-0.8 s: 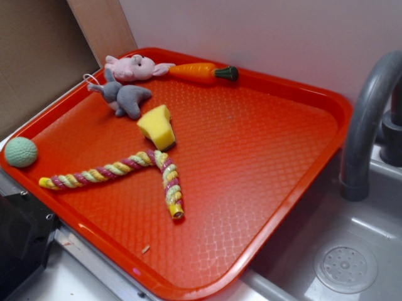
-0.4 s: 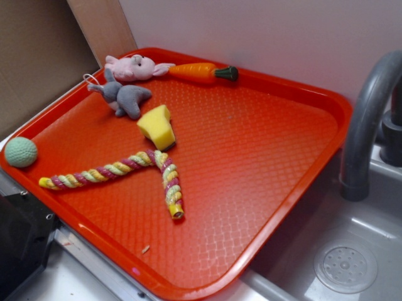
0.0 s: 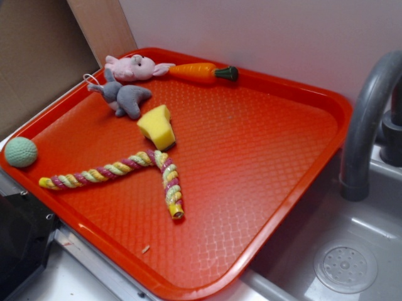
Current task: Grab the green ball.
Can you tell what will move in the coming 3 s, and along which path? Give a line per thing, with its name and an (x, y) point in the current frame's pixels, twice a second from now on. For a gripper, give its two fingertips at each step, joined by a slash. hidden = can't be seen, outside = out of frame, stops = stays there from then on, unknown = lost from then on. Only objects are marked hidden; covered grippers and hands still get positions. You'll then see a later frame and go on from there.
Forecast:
green ball: (21, 152) (21, 152) (21, 152) (21, 152) (21, 154) (28, 125) (71, 68)
robot's right gripper: outside (20, 58)/(20, 95) (21, 96)/(13, 132) (22, 121)/(11, 153) (19, 141)/(12, 168) (13, 123)/(23, 143) (60, 77)/(79, 85)

